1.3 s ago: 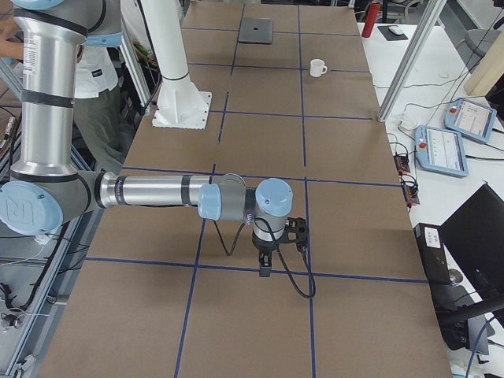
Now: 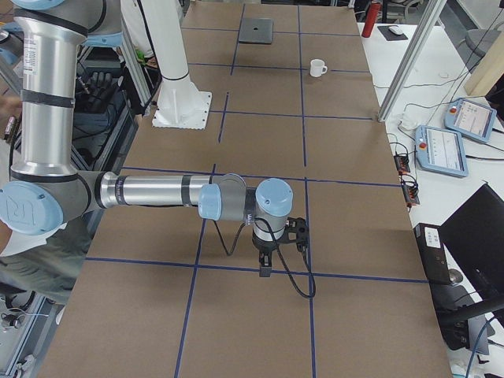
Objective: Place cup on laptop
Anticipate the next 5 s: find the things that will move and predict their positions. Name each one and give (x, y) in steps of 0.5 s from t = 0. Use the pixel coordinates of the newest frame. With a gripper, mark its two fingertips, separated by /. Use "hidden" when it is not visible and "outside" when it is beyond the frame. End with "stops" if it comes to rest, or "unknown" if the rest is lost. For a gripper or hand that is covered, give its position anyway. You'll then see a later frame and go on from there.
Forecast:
white cup: (317, 68) (317, 68) (317, 68) (317, 68) (317, 68) (318, 59) (319, 49) (319, 38) (304, 28) (281, 19) (260, 11)
robot's left gripper: outside/(293, 3) (319, 9)/(316, 16) (331, 30)/(330, 37) (330, 51)/(330, 59) (324, 66)/(323, 74) (322, 70)/(322, 76) (328, 66)/(327, 67) (331, 47)/(331, 48) (310, 20)/(309, 21) (278, 11)/(277, 13) (267, 15)/(266, 16)

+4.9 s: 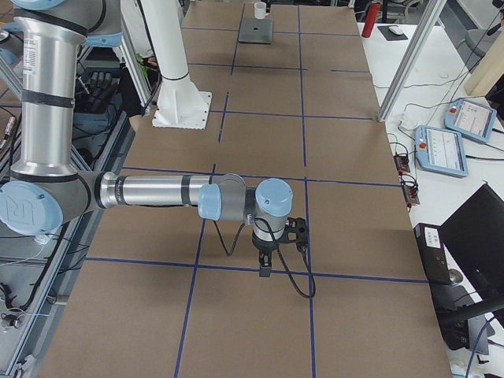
white cup: (261, 10) (259, 16) (257, 21) stops
robot's left gripper: (267, 14)/(267, 15) (265, 19)/(265, 21) (263, 25)/(262, 26) (262, 27)/(262, 28) (265, 21)/(263, 27) (270, 0)/(267, 7) outside stops

